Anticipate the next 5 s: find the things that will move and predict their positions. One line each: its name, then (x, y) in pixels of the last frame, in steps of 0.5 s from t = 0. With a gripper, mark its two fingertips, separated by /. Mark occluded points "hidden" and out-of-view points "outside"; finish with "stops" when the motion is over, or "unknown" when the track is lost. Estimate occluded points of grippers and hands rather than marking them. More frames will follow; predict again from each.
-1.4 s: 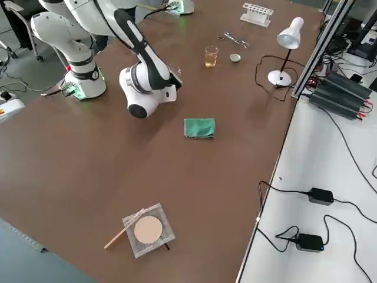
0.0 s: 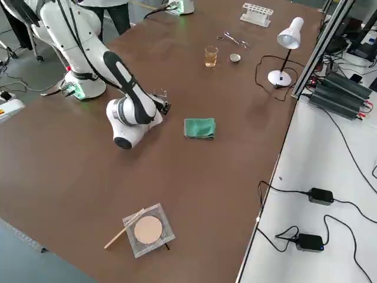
small clear glass beaker: (159, 98) (157, 102) (154, 106) (152, 110) stops
robot's right gripper: (165, 98)/(158, 95) (165, 102)/(158, 99) (161, 108)/(154, 105) (158, 110)/(151, 107) (157, 110)/(151, 108) (158, 110)/(150, 107) (160, 111)/(148, 107) (162, 110)/(145, 105) (162, 110)/(145, 105) stops

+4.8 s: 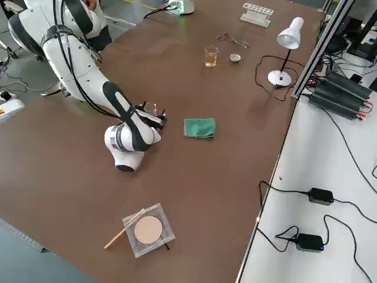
robot's right gripper: (164, 111)/(147, 103) (166, 111)/(150, 101) (170, 106)/(154, 96) (181, 93)/(166, 78) (194, 81)/(183, 62) (188, 81)/(181, 59) (190, 74)/(185, 52) (190, 51)/(192, 32) (183, 44)/(191, 27) (178, 29)/(189, 14) (171, 36)/(184, 22)

